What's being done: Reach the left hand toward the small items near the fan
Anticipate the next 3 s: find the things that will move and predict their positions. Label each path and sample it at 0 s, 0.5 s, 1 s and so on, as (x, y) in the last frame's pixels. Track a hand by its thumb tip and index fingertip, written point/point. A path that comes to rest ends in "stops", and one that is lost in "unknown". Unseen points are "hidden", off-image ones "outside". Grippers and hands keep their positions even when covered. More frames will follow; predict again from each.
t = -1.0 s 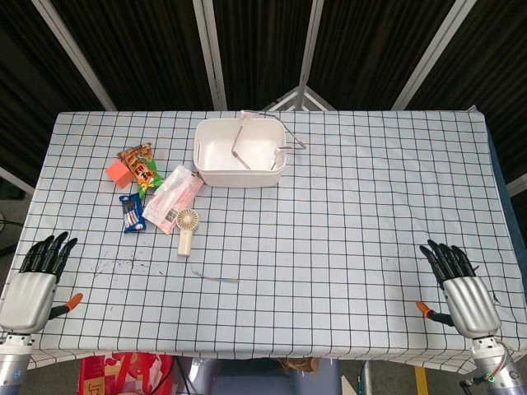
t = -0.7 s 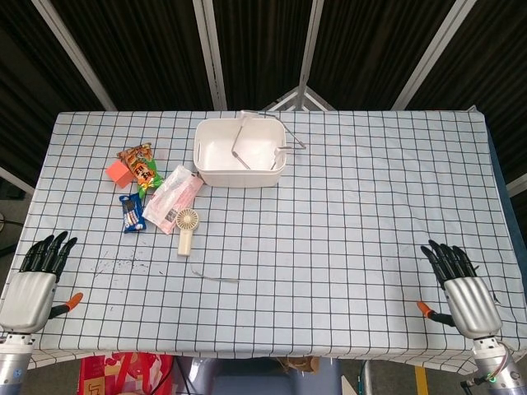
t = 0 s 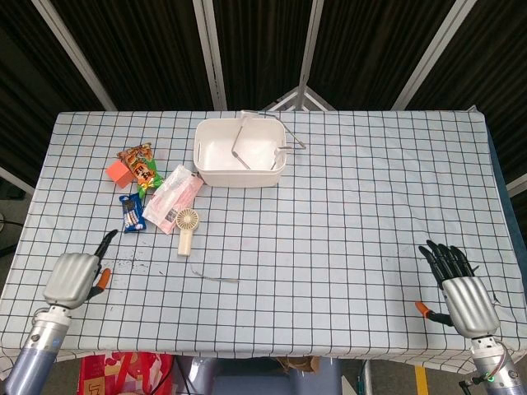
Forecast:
left robot hand: (108, 270)/(116, 231) (160, 263)/(170, 228) (172, 265)/(184, 232) (174, 267)/(185, 232) (174, 267)/(185, 232) (174, 266)/(183, 232) (162, 263)/(167, 222)

